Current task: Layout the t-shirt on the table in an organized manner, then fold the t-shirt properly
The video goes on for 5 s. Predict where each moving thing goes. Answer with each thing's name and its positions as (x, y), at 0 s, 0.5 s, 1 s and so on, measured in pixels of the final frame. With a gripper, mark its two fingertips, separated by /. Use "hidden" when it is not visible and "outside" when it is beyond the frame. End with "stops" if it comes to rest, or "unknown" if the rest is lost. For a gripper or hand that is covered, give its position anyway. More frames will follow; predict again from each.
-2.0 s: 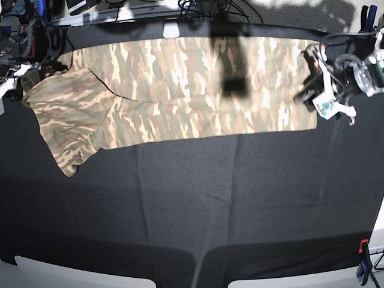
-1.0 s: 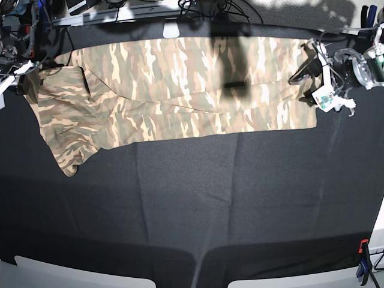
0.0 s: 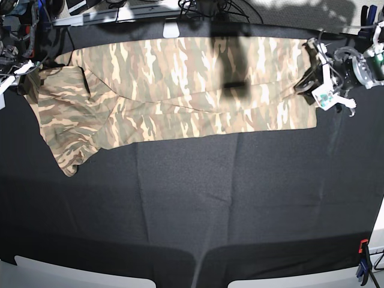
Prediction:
robot's left gripper: (296, 90)/(295, 88) (296, 75)/(296, 74) (306, 59)/(305, 58) (304, 61)/(300, 54) (294, 69)/(287, 55) (276, 68)/(268, 54) (267, 69)/(258, 55) stops
robot's right gripper: (29, 91)/(29, 91) (29, 91)/(29, 91) (29, 91)/(29, 91) (32, 88)/(32, 88) (37, 111)/(34, 111) (82, 88)/(77, 94) (75, 55)/(70, 65) (66, 62)/(63, 72) (66, 61)/(63, 71) (67, 67)/(63, 76) (62, 83)/(62, 83)

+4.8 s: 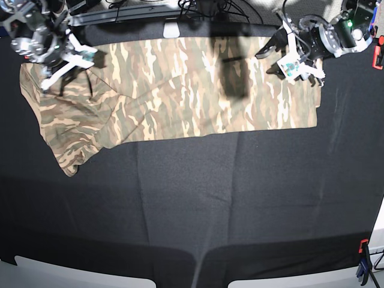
robot's left gripper: (266, 69)/(258, 55) (266, 69)/(258, 55) (266, 69)/(258, 55) (266, 69)/(258, 55) (267, 69)/(258, 55) (267, 69)/(258, 55) (289, 79)/(279, 69) (313, 118)/(300, 111) (335, 124)/(324, 123) (324, 97)/(316, 96) (313, 85)/(307, 84)
robot's right gripper: (72, 72)/(72, 73) (63, 93)/(63, 93) (67, 87)/(67, 88) (62, 67)/(62, 67) (38, 60)/(38, 60) (49, 78)/(49, 78) (78, 96)/(77, 96) (101, 123)/(86, 127) (72, 126)/(57, 126) (55, 114)/(44, 114) (68, 112)/(59, 114)

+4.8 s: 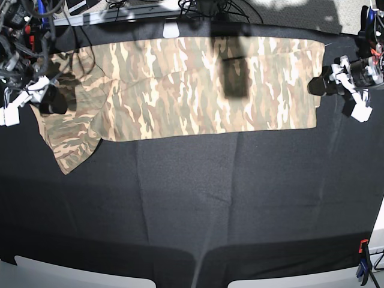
camouflage t-shirt: (165, 90) (165, 90) (165, 90) (174, 96) (183, 102) (201, 110) (216, 115) (202, 113) (188, 111) (181, 109) (182, 109)
robot's left gripper: (317, 88)/(310, 88) (300, 85)/(294, 84) (306, 87)/(301, 87) (307, 94)/(305, 94) (317, 122)/(316, 122) (336, 144)/(335, 144) (350, 152)/(349, 152) (300, 161)/(299, 161) (247, 130)/(246, 130) (234, 131)/(234, 131) (185, 108)/(178, 100)
robot's right gripper: (67, 111)/(57, 113) (68, 112)/(59, 114) (68, 113)/(59, 114) (68, 113)/(59, 114) (68, 113)/(59, 115) (65, 119)/(56, 120) stops

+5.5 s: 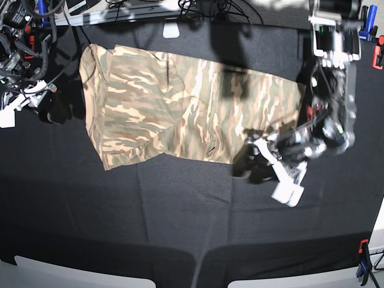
camouflage t-shirt: (183, 109) (183, 109) (183, 109) (183, 109) (183, 112) (133, 138) (144, 140) (153, 146) (168, 144) (173, 144) (176, 147)
robot's left gripper: (242, 174)/(229, 166) (207, 136)/(195, 125) (203, 131)/(191, 119) (204, 130)/(192, 119) (206, 128)/(194, 117) (205, 128)/(193, 117) (244, 137)/(229, 131) (245, 136)/(230, 131) (245, 130)/(230, 124) (246, 131)/(231, 125) (259, 136)/(244, 129)
robot's right gripper: (65, 120)/(55, 122) (59, 100)/(50, 99) (94, 109)/(84, 108) (125, 101)/(115, 102) (115, 111)/(114, 111) (54, 156)/(54, 156) (95, 170)/(95, 170) (152, 171)/(151, 171) (185, 162)/(184, 163) (198, 157)/(191, 161) (230, 174)/(225, 178)

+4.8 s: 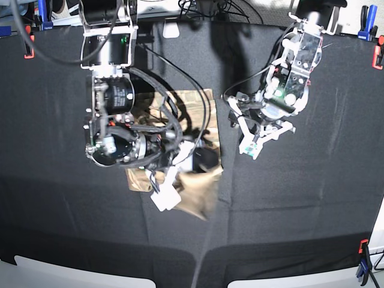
camouflage t-shirt: (174, 147) (179, 147) (179, 147) (179, 147) (179, 147) (181, 149) (185, 154) (197, 152) (208, 143) stops
robot's left gripper: (254, 133)/(239, 126) (275, 139)/(261, 130) (314, 176)/(296, 172) (222, 150)/(204, 141) (201, 110)/(186, 103) (218, 122)/(203, 115) (244, 145)/(229, 138) (266, 155)/(251, 147) (274, 162)/(259, 154) (285, 185)/(268, 176) (335, 137)/(317, 132)
robot's right gripper: (220, 167)/(213, 170) (217, 203)/(212, 207) (124, 237)/(116, 238) (145, 211)/(137, 213) (151, 197)/(144, 199) (148, 175)/(141, 176) (134, 160)/(128, 161) (165, 122)/(159, 125) (179, 99)/(171, 103) (120, 125)/(113, 127) (93, 77)/(86, 79)

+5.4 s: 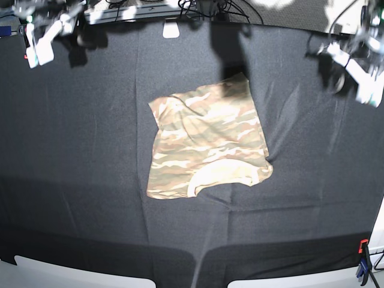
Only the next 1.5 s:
robot's left gripper: (352, 89)/(335, 85) (350, 26)/(334, 20) outside outside
robot's right gripper: (94, 35)/(85, 39) outside outside outside

